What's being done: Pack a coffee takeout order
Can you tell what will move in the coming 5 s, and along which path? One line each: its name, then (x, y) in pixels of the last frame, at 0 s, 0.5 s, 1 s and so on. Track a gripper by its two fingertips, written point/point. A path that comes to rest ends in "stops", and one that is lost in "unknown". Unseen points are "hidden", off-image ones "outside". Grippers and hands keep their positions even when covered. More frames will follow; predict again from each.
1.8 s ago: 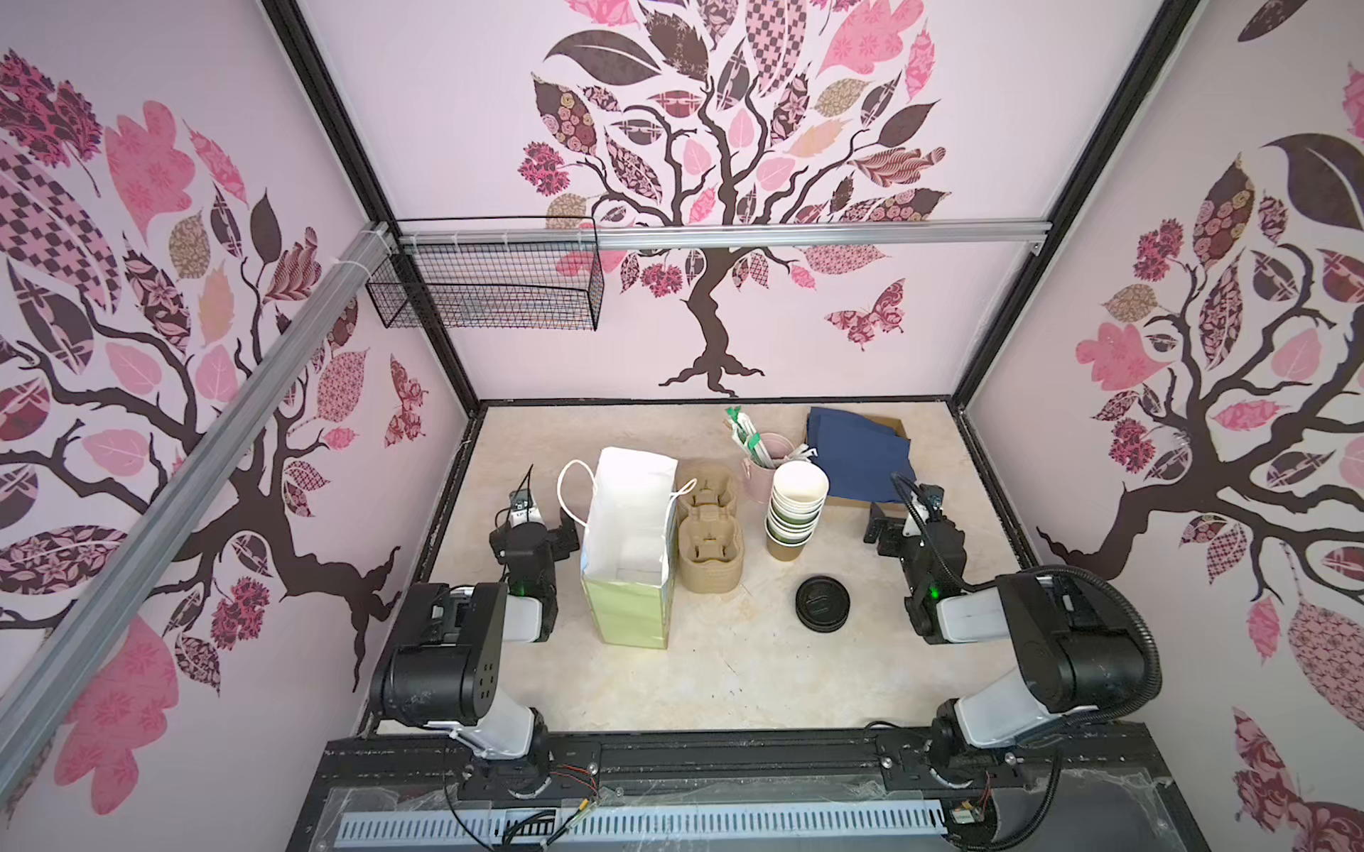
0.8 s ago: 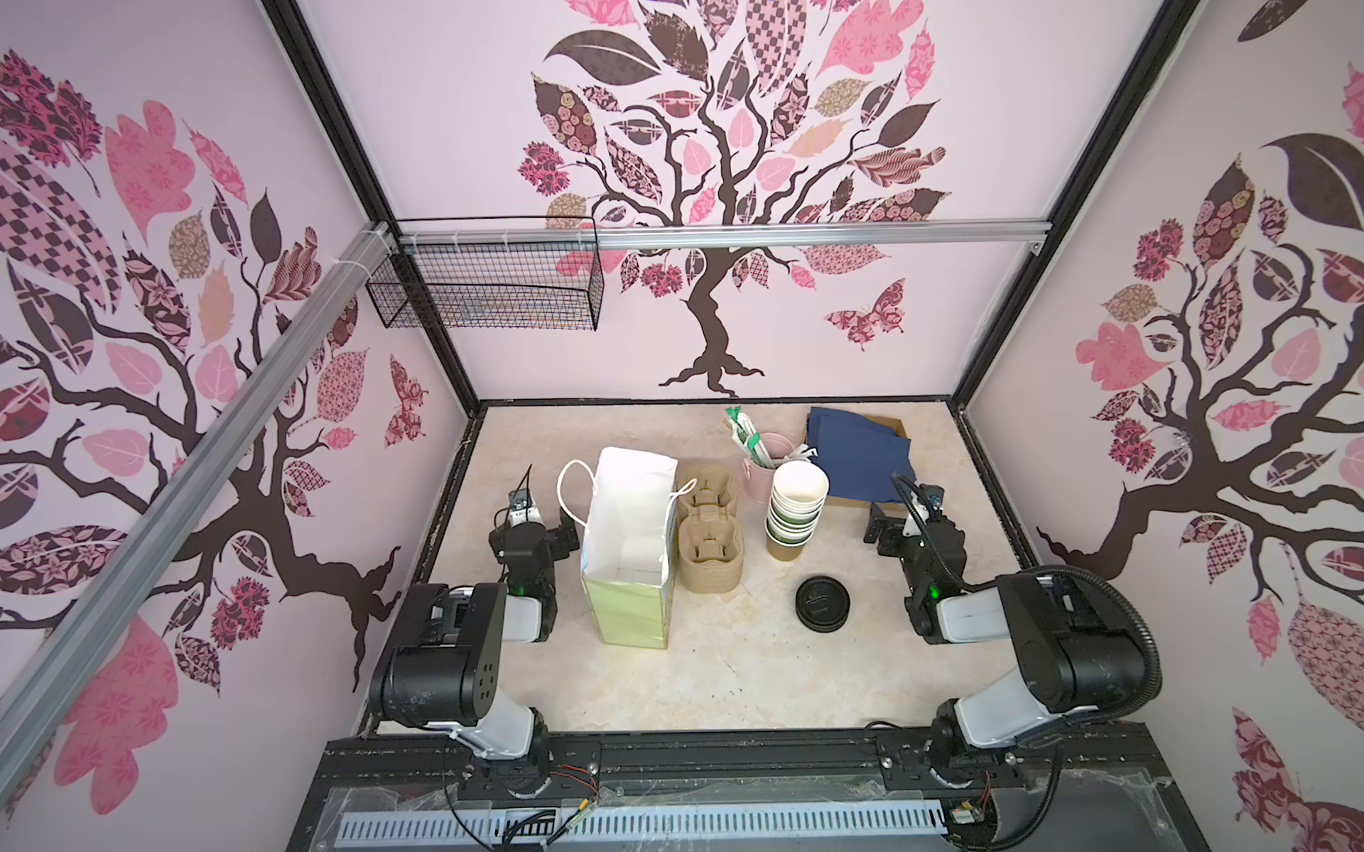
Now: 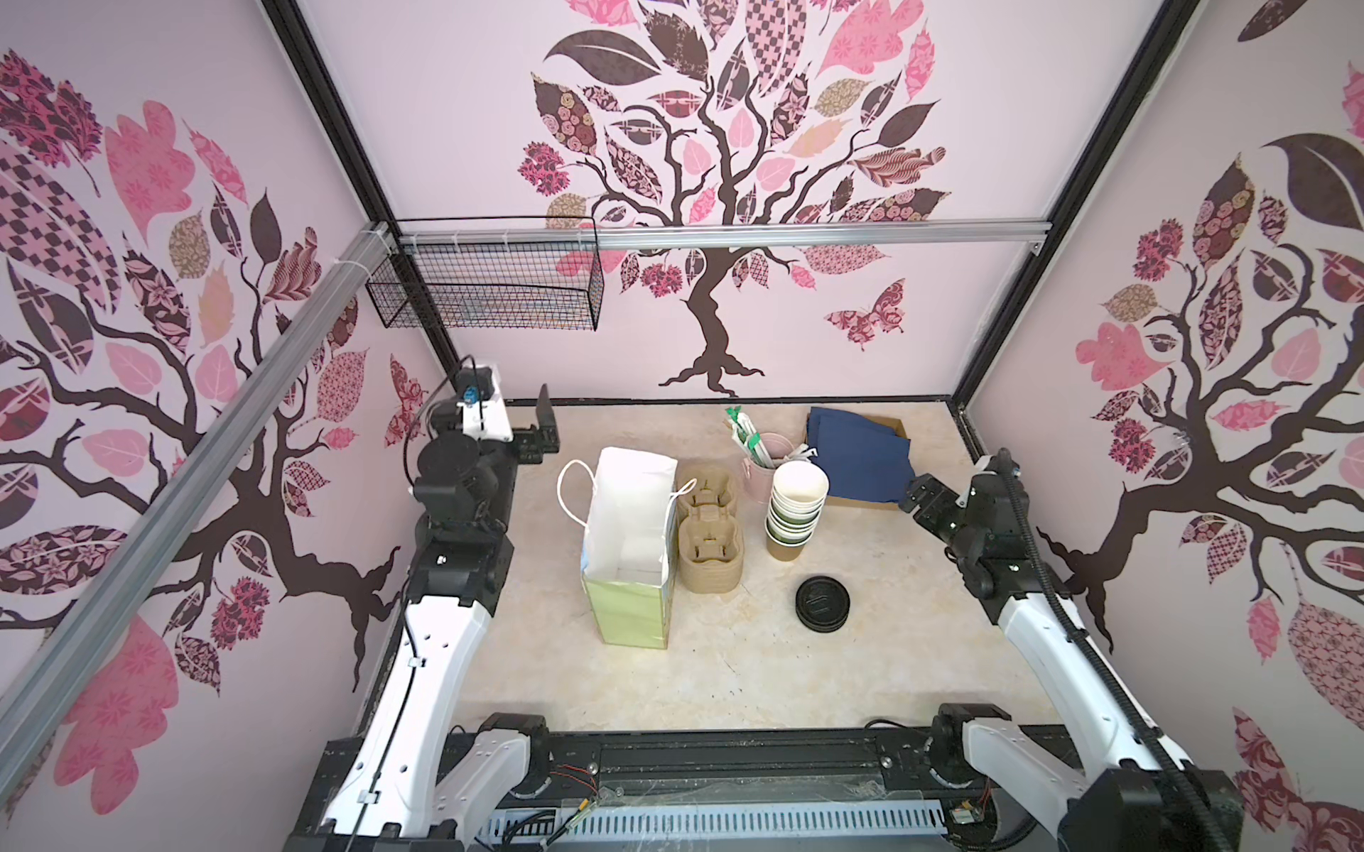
robot's left gripper: (478, 379)/(551, 382) (736, 352)/(784, 410) (753, 421)/(803, 459) (727, 418)/(783, 447) (724, 416)/(781, 445) (724, 416)/(781, 445) (724, 416)/(781, 445) (732, 425)/(786, 458) (756, 433)/(802, 475) stops
robot's right gripper: (908, 479)/(949, 509) (882, 447)/(919, 475) (835, 453)/(864, 465) (816, 473)/(830, 476) (818, 472)/(834, 475) (823, 475)/(833, 477) (826, 480)/(828, 480) (826, 470)/(827, 470) (819, 485)/(820, 485) stops

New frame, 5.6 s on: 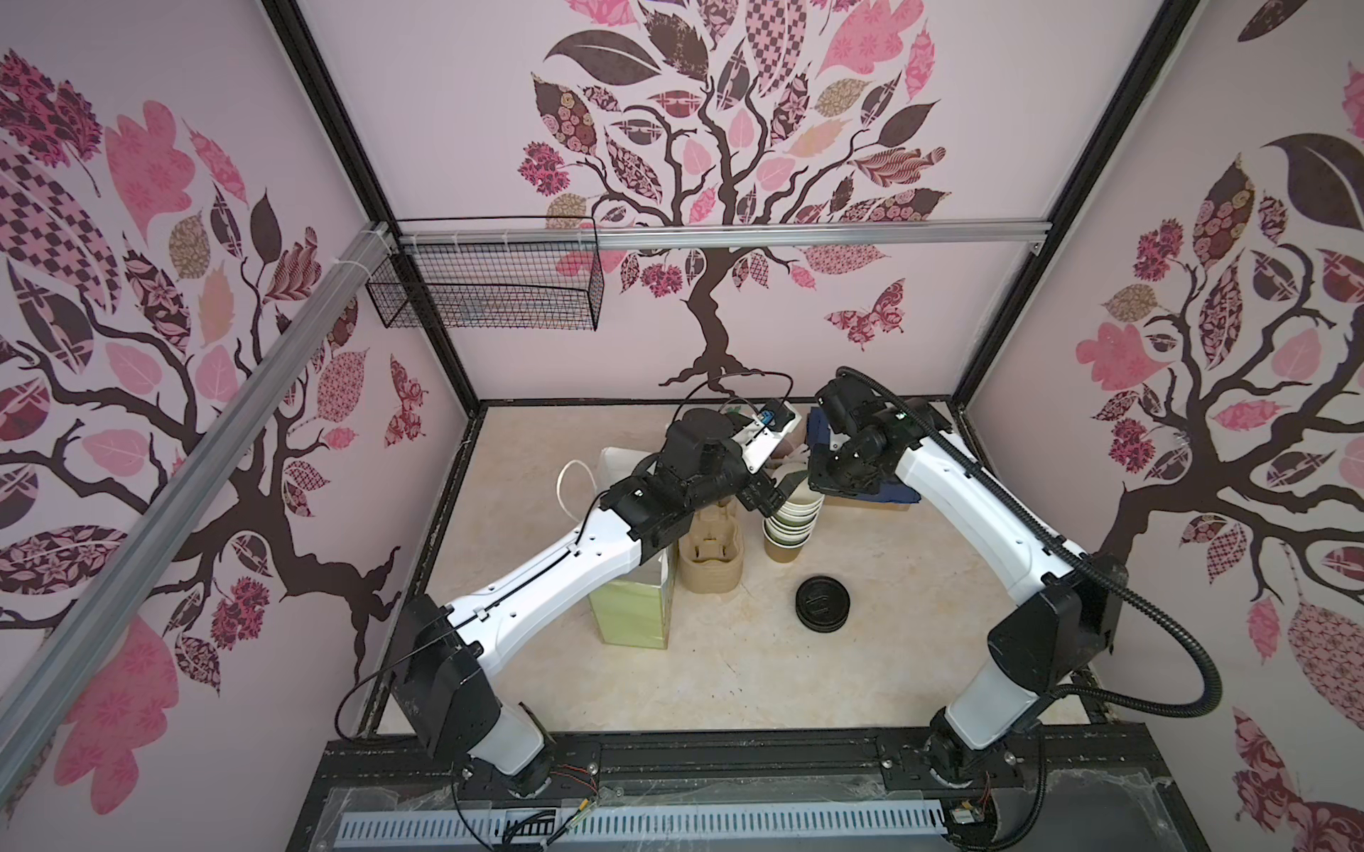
robot's left gripper: (765, 426)/(805, 471) (764, 441)/(802, 484) (776, 454)/(806, 502) (773, 483)/(796, 528) stops

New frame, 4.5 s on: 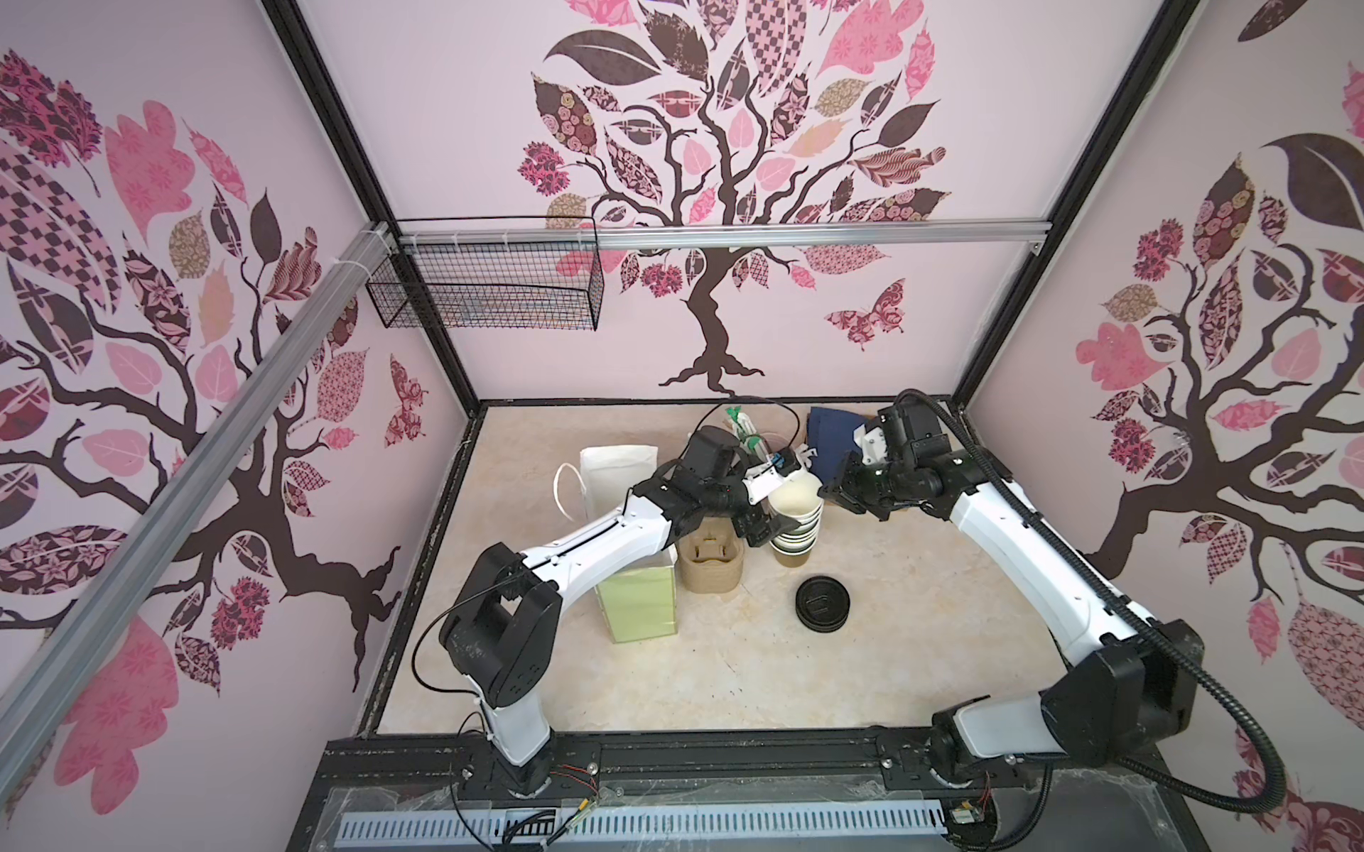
robot's left gripper: (778, 479)/(797, 523) (778, 477)/(799, 522) (791, 463)/(813, 512) (789, 473)/(806, 516) (789, 477)/(804, 515) (788, 476)/(803, 512) (791, 495)/(798, 519) (794, 502)/(798, 519) stops
robot's right gripper: (817, 492)/(818, 493) (813, 494)/(814, 495) (813, 493)/(814, 494) (815, 495)/(816, 495) (813, 494)/(819, 497) (812, 481)/(829, 490) (840, 483)/(856, 492) (843, 487)/(858, 498) (839, 496)/(854, 506) (838, 497)/(852, 507) (815, 503)/(833, 517)

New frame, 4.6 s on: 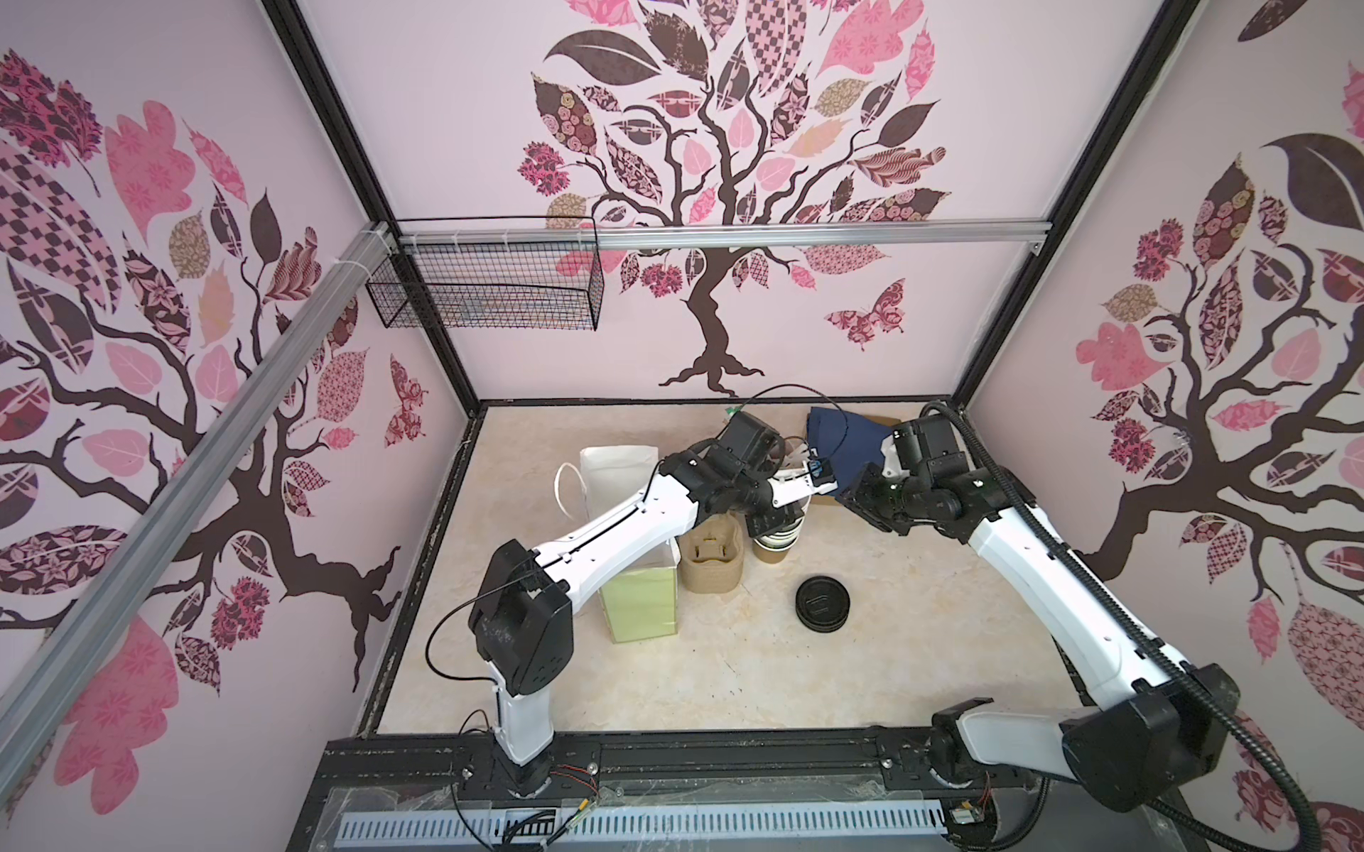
green paper cup: (784, 496) (783, 495) (783, 495) (782, 494) (780, 490) (782, 482) (785, 467) (787, 458) (782, 503) (781, 638) (775, 633)
robot's left gripper: (798, 508)/(799, 512) (800, 510)/(800, 512) (798, 509)/(799, 510) (797, 507)/(797, 508) (796, 504)/(796, 506) (800, 495)/(800, 496) (807, 487)/(808, 488) (809, 468)/(810, 470) (799, 543)/(799, 545) (777, 685)/(776, 687) (786, 653)/(786, 654)
robot's right gripper: (835, 496)/(850, 507) (814, 506)/(831, 520) (807, 505)/(823, 519) (802, 507)/(818, 520) (801, 505)/(816, 518) (802, 511)/(817, 524) (814, 508)/(834, 523) (850, 491)/(873, 506) (869, 491)/(894, 506) (873, 505)/(898, 521) (874, 511)/(899, 527)

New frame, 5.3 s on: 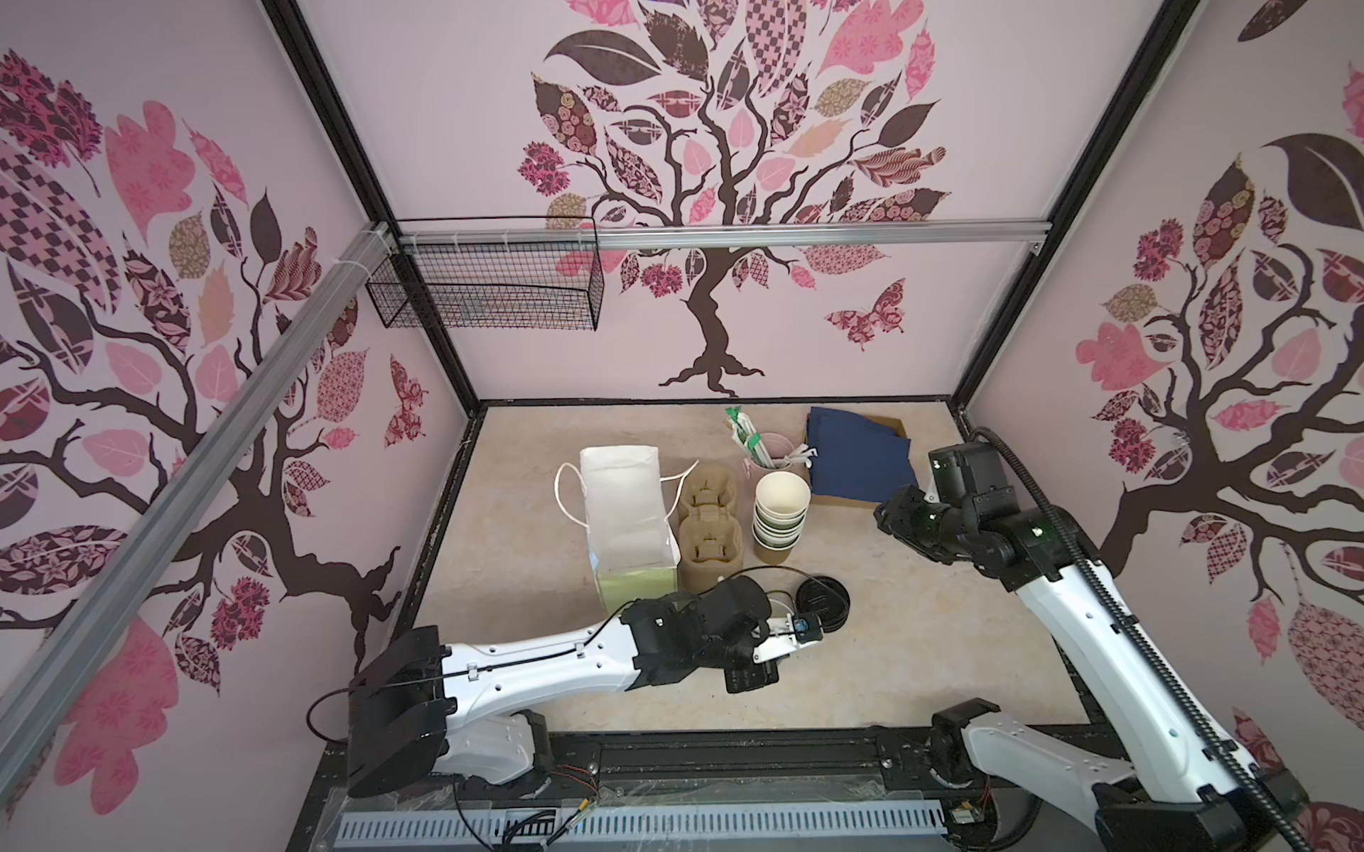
robot's left gripper: (785, 654)/(786, 656) (784, 666)/(784, 668) (777, 648)/(781, 680) (761, 531)/(788, 567) (768, 521)/(798, 553) (767, 515)/(798, 547) (768, 515)/(798, 547) (768, 514)/(798, 547) (766, 512)/(797, 545) (788, 541)/(806, 582) (809, 601)/(797, 641)
robot's right gripper: (875, 511)/(899, 527) (872, 512)/(896, 527) (871, 513)/(894, 528) (850, 575)/(875, 589) (834, 598)/(861, 605) (839, 597)/(859, 601) (841, 599)/(852, 600) (842, 598)/(849, 599) (843, 600)/(847, 600) (845, 591)/(850, 592) (852, 590)/(858, 592)

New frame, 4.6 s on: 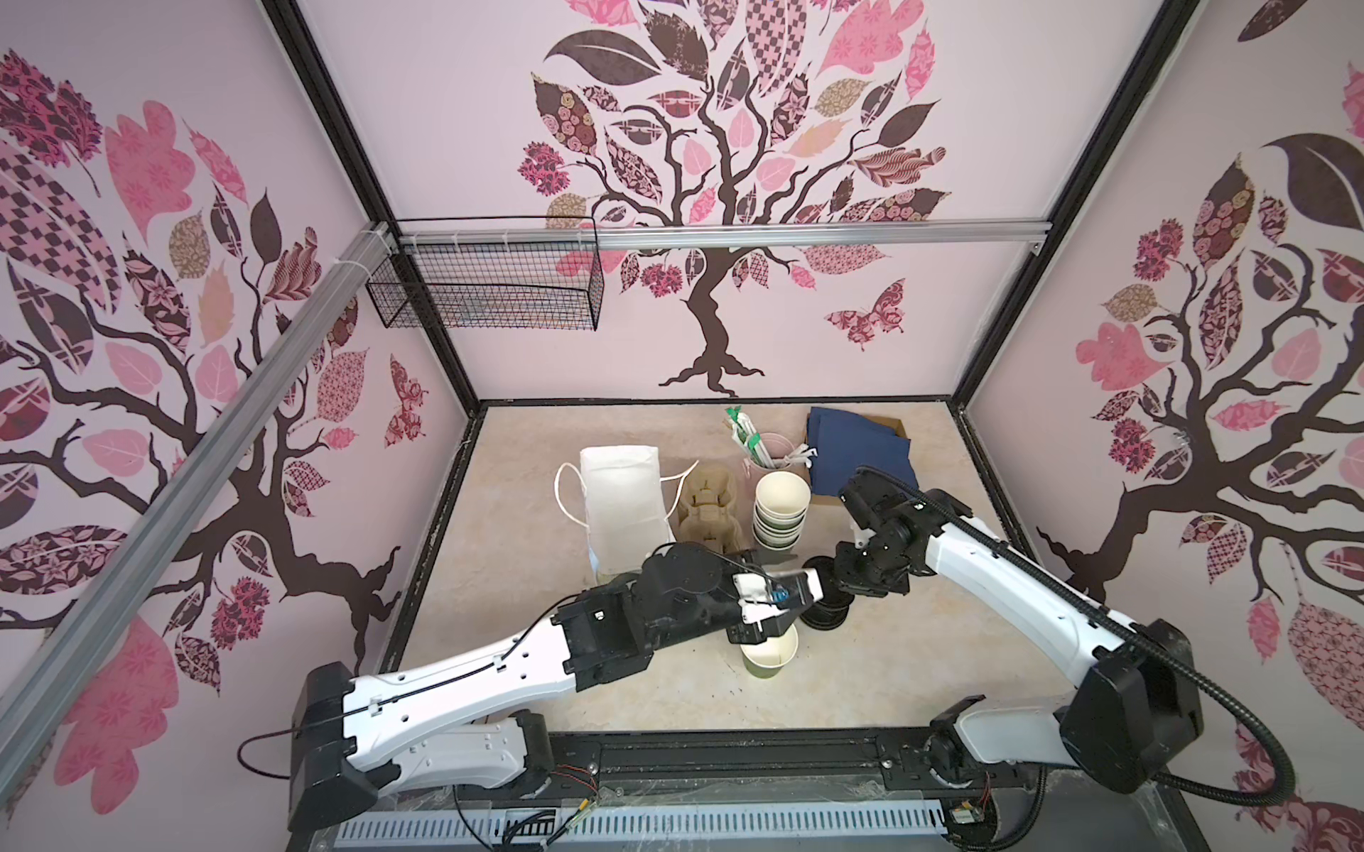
black plastic lid: (827, 586) (828, 591) (830, 596) (831, 601) (831, 599) (833, 593) (787, 532) (774, 509) (780, 533) (786, 547) (789, 550)
robot's left gripper: (800, 564)/(810, 608) (818, 597)/(805, 636) (836, 593)/(820, 630) (840, 592)/(826, 614) (836, 588)/(829, 599) (836, 585)/(832, 596) (807, 536)/(814, 550) (789, 521)/(797, 526) (801, 543)/(807, 548) (804, 561)/(810, 565) (806, 564)/(812, 568)
robot's right gripper: (845, 589)/(851, 589) (852, 595)/(858, 596) (848, 601)/(853, 602) (851, 610)/(856, 611) (849, 608)/(857, 609) (841, 557)/(864, 563) (878, 485)/(901, 491) (819, 508)/(840, 491) (818, 575)/(832, 523) (789, 597)/(794, 526) (787, 593)/(791, 526)

